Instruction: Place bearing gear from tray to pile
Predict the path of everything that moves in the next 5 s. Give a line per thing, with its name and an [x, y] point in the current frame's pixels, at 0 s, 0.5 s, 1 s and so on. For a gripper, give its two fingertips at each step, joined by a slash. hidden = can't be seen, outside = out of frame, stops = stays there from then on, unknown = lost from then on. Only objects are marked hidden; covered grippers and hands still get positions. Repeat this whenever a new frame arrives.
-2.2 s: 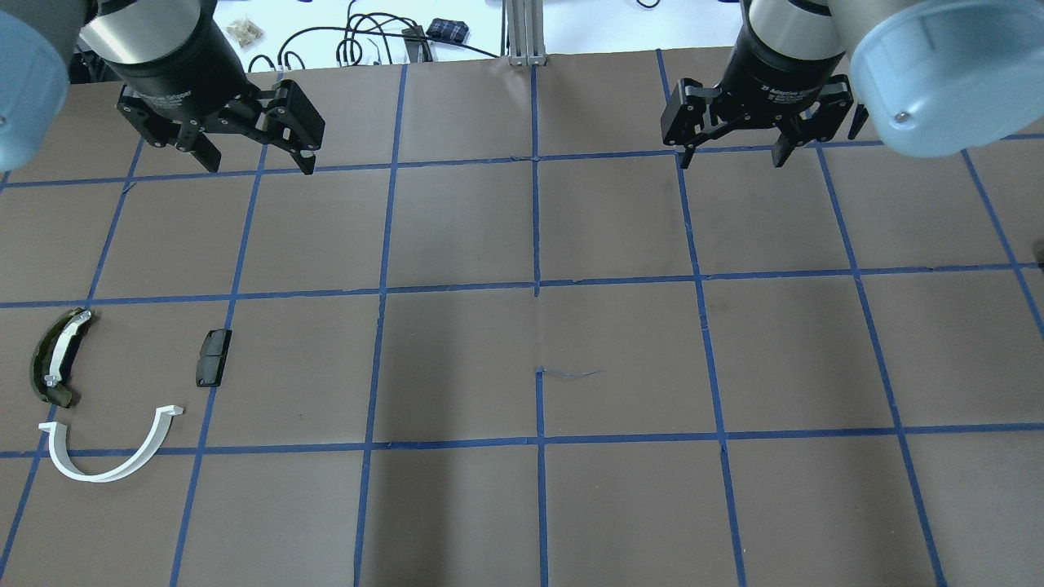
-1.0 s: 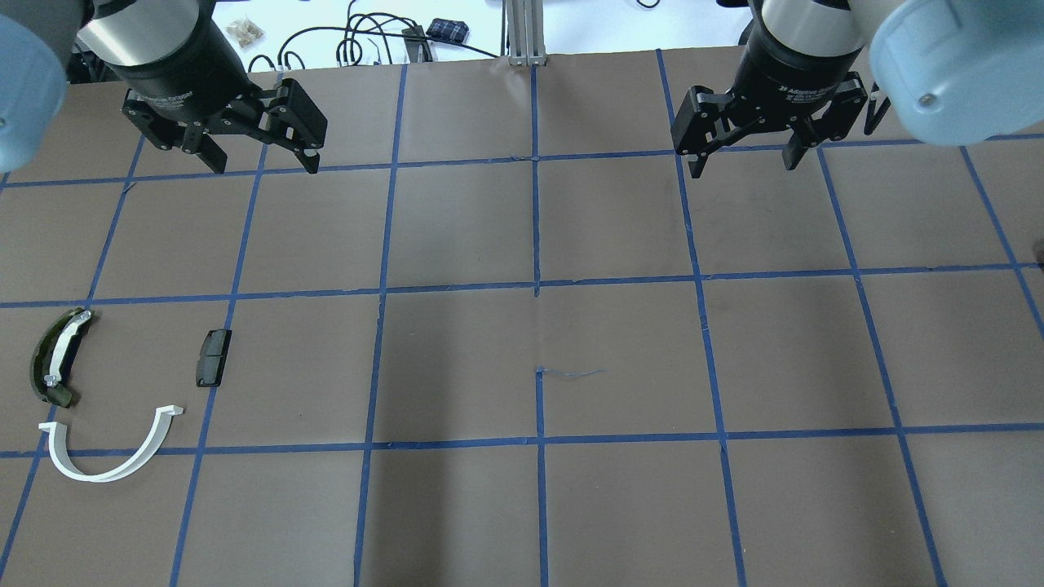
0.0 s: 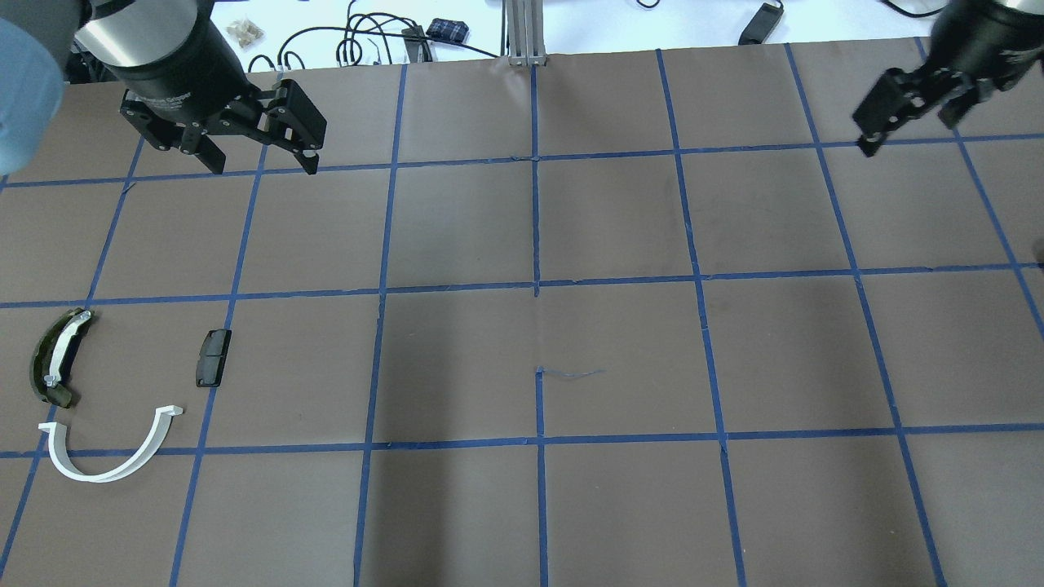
small black bearing gear: hidden hidden hidden hidden hidden hidden hidden hidden hidden [746, 181] [648, 222]
robot's right gripper: [869, 150]/[946, 124] outside outside outside outside outside outside outside [933, 176]/[937, 164] [738, 184]/[747, 174] [577, 238]/[589, 230]

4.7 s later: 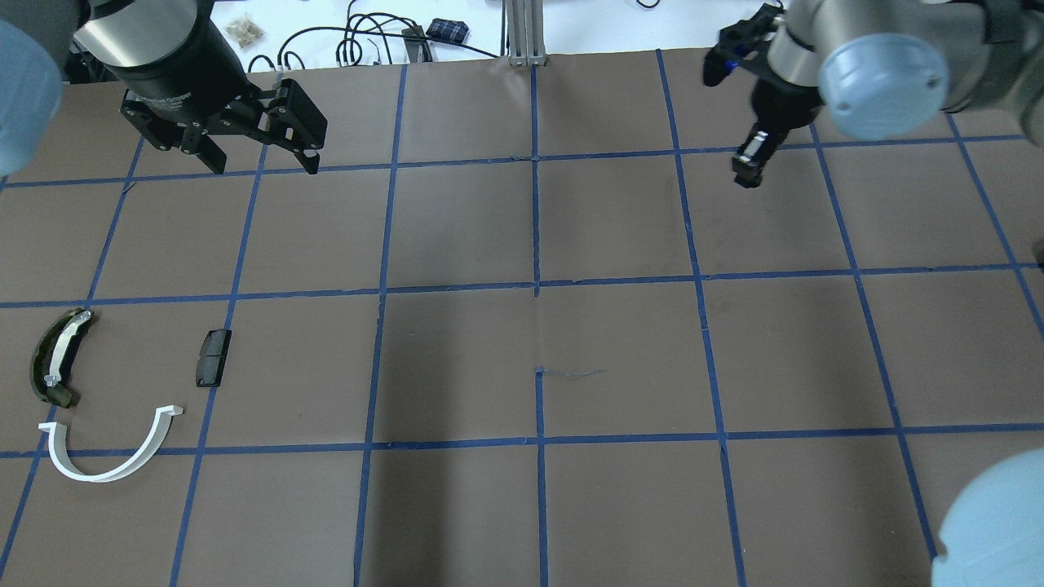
small black bearing gear: [746, 181] [592, 245] [530, 278] [525, 291] [525, 292] [525, 292] [525, 292] [525, 292] [525, 292] [524, 291] [475, 268]
robot's left gripper: [228, 168]/[313, 168] [228, 169]/[313, 168] [228, 168]/[313, 168] [233, 172]/[318, 172] [334, 191]/[408, 189] [460, 230]/[526, 226] [503, 266]/[562, 263] [495, 281]/[549, 279] [496, 288]/[543, 287] [509, 288]/[533, 287] [479, 267]/[494, 267]
robot's right gripper: [670, 202]/[681, 193] [539, 262]/[552, 256] [525, 279]/[544, 269] [638, 206]/[689, 177] [905, 180]/[963, 150] outside outside outside outside outside outside

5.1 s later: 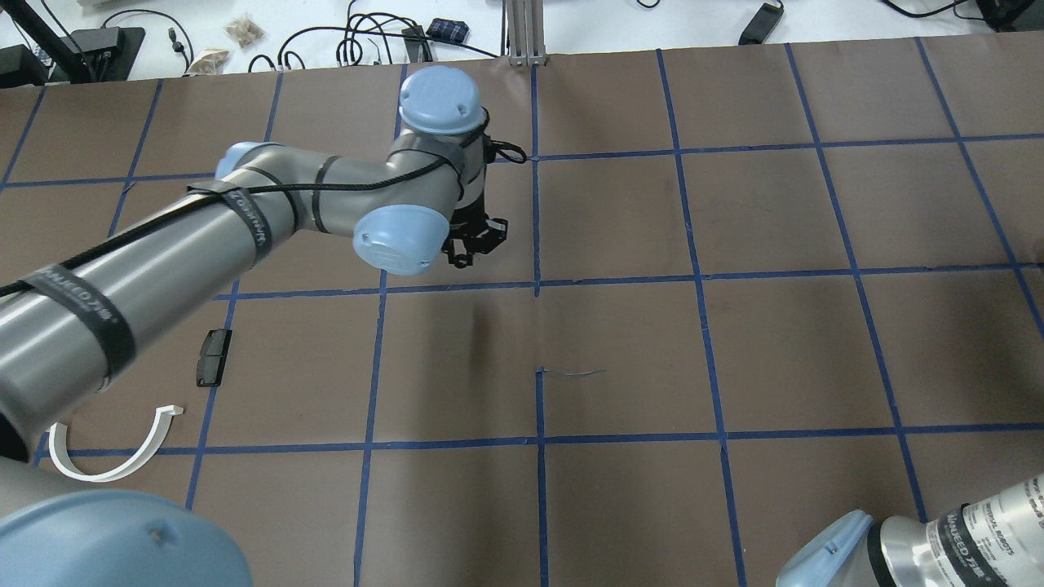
small black bearing gear: [460, 261] [346, 270] [212, 300] [171, 335] [154, 372] [156, 374] [157, 373] [157, 373] [157, 373] hidden hidden
small black bearing gear: hidden hidden [993, 228] [829, 224] [623, 219] [532, 261] hidden hidden [564, 276] stops
robot's left gripper: [457, 260]/[472, 261] [332, 268]/[348, 270] [209, 292]/[224, 295] [136, 364]/[150, 366] [149, 374]/[162, 376] [141, 362]/[165, 365] [128, 309]/[169, 317] [206, 240]/[247, 248] [359, 222]/[402, 222] [497, 247]/[538, 242] [554, 269]/[594, 264]
robot's right gripper: outside outside [1036, 227]/[1037, 225] [833, 196]/[835, 194] [629, 219]/[632, 218] [552, 270]/[556, 268] [541, 277]/[566, 266] [559, 202]/[617, 184] [684, 126]/[758, 114] [745, 113]/[828, 98] [743, 113]/[826, 100]

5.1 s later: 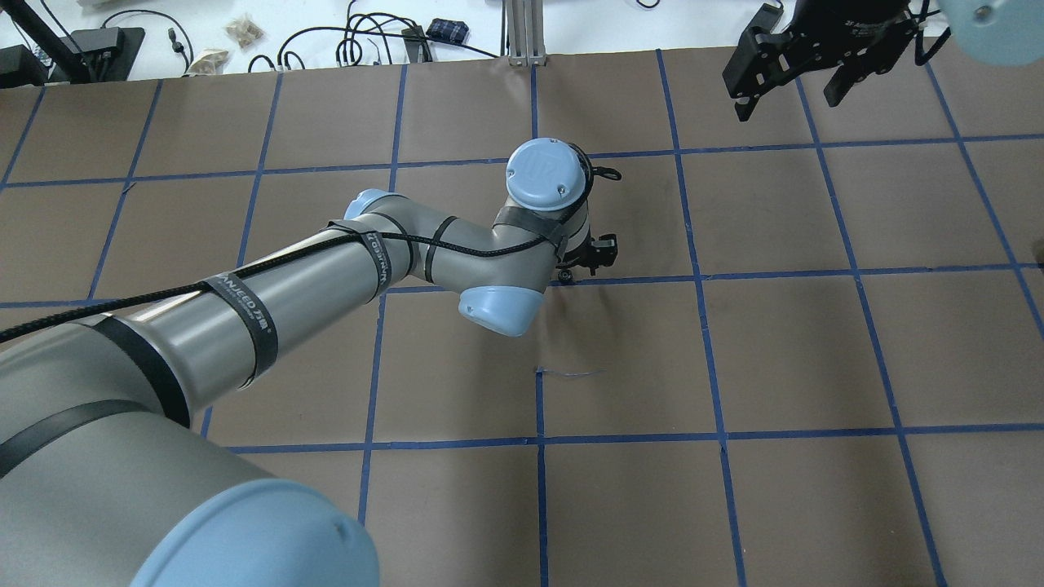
small black bearing gear: [564, 276] [564, 276] [554, 265] [424, 233] [215, 257] [112, 331] [110, 355] [128, 362] [137, 367] stops
robot's left gripper: [552, 271]/[592, 267] [549, 272]/[583, 269] [551, 269]/[565, 268] [431, 227]/[446, 228] [209, 254]/[224, 256] [89, 340]/[101, 341] [108, 360]/[120, 361] [125, 363]/[136, 364] [132, 367]/[145, 368] [115, 342]/[146, 345] [111, 261]/[157, 267]

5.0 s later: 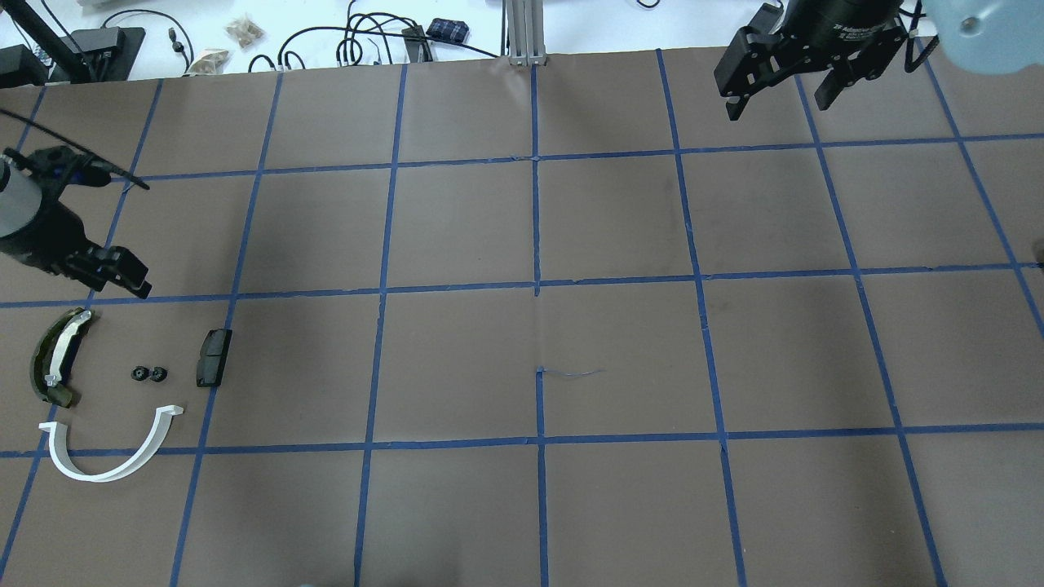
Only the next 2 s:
robot's left gripper: [109, 269]/[153, 276] [160, 181]/[228, 183] [197, 190]/[279, 189] [218, 188]/[297, 185] [213, 186]/[295, 182]

